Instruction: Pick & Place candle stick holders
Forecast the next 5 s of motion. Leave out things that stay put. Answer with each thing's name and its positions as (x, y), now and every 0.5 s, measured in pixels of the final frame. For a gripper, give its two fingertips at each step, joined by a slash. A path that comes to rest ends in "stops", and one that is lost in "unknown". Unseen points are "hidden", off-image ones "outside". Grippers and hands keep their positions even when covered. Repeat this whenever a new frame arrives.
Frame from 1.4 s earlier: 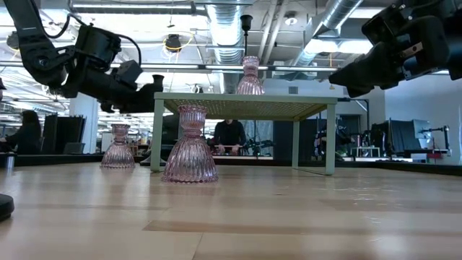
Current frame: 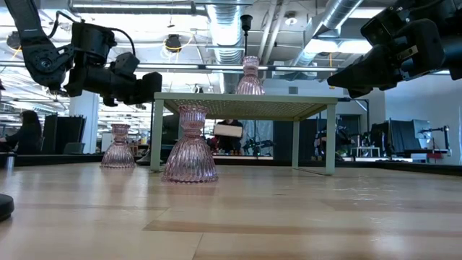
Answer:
black metal candlestick holder: (152, 119) (155, 88) (170, 56) (196, 48) (207, 57) (206, 58) stops
robot's left gripper: (158, 104)/(159, 104) (155, 65)/(155, 65) (178, 32)/(179, 32) (205, 38)/(205, 38) (214, 42)/(215, 42) (213, 42)/(215, 41) (212, 43)/(214, 42) (212, 43)/(214, 41) (212, 44)/(215, 43) (209, 46)/(218, 41) (195, 38)/(203, 33)
robot's right gripper: (327, 81)/(327, 81) (327, 81)/(327, 81) (326, 82)/(326, 82) (326, 84)/(326, 84) (326, 85)/(326, 85) (327, 88)/(327, 88) (327, 88)/(327, 88) (327, 88)/(327, 88) (327, 88)/(327, 88) (328, 90)/(328, 90) (328, 92)/(328, 92)

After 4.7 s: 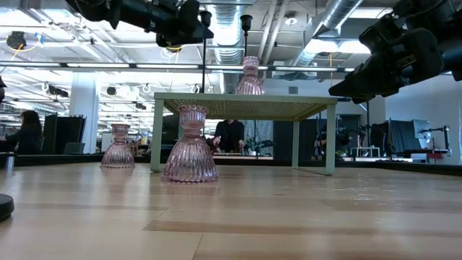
robot's left gripper: (202, 45)/(211, 41) (190, 35)/(196, 29) (179, 39)/(179, 28) (140, 47)/(140, 47) (128, 60)/(129, 59) (109, 93)/(109, 93) (97, 102)/(97, 102) (93, 129)/(93, 129) (91, 136)/(94, 137) (99, 128)/(113, 127) (96, 137)/(114, 135)

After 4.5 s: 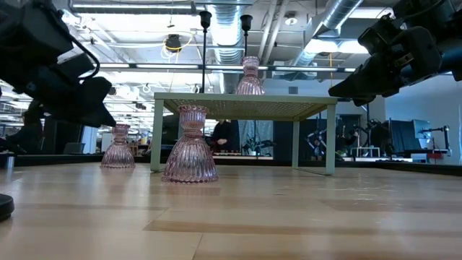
pink ribbed glass candle holder: (118, 147) (118, 147) (118, 147) (118, 147) (116, 147) (112, 146) (112, 145) (115, 139) (115, 126) (136, 76) (171, 45)
robot's left gripper: (99, 128)/(113, 127) (96, 137)/(114, 135) (101, 140)/(119, 141) (110, 142)/(128, 144) (112, 152)/(131, 156) (110, 149)/(126, 152) (114, 147)/(124, 149) (125, 139)/(132, 141) (124, 124)/(131, 125) (144, 74)/(151, 74) (181, 41)/(188, 37)

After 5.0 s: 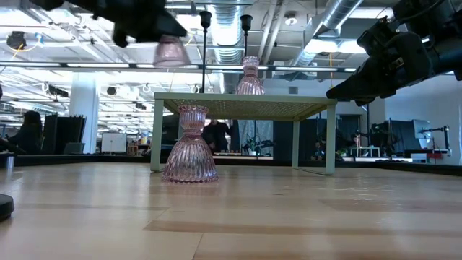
pink ribbed glass candle holder: (171, 45) (189, 58) (204, 69) (204, 73) (204, 77) stops
robot's left gripper: (181, 41)/(188, 37) (212, 53)/(220, 50) (211, 65)/(219, 63) (211, 76)/(219, 75) (209, 77)/(220, 75) (204, 68)/(217, 66) (201, 64)/(218, 61) (199, 62)/(219, 57) (198, 9)/outside outside outside
robot's right gripper: (326, 95)/(326, 95) (326, 95)/(326, 95) (326, 95)/(326, 95) (326, 95)/(326, 95) (326, 96)/(326, 96) (327, 97)/(327, 97) (327, 98)/(327, 98) (327, 98)/(327, 98) (327, 98)/(327, 98) (322, 85)/(322, 85) (319, 58)/(319, 58)

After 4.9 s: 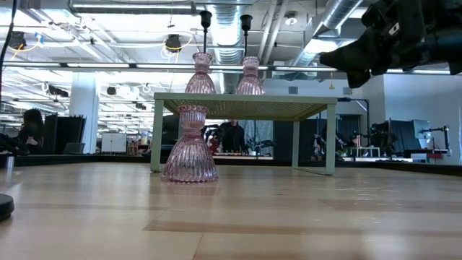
black metal candlestick holder: (4, 207) (4, 207) (4, 207) (4, 207) (4, 207) (4, 207) (5, 207) (6, 209) (2, 210) (101, 78) (173, 19)
robot's right gripper: (319, 59)/(319, 59) (319, 52)/(319, 52) (319, 52)/(319, 52) (319, 52)/(319, 53) (319, 53)/(319, 53) (319, 53)/(319, 53) (319, 53)/(319, 53) (319, 53)/(319, 54) (319, 53)/(319, 54) (319, 53)/(319, 53) (323, 8)/(322, 9)

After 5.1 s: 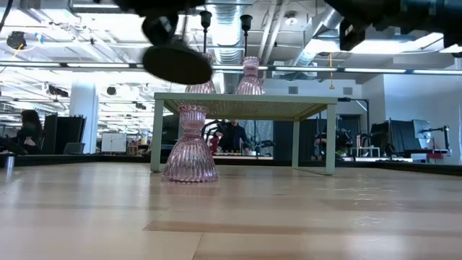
black metal candlestick holder: (185, 13) (224, 16) (222, 17) (223, 18) (232, 22) (245, 26) (259, 28) (274, 29) (289, 31) (284, 50) (278, 64)
robot's left gripper: outside (236, 15)/(236, 13) (235, 16)/(235, 14) (235, 17)/(235, 15) (243, 20)/(243, 18) (244, 16)/(244, 13) (240, 15)/(240, 4) outside outside stops
robot's right gripper: outside outside outside outside outside outside outside outside (287, 7)/(287, 7) (281, 34)/(281, 34) (273, 52)/(273, 52)

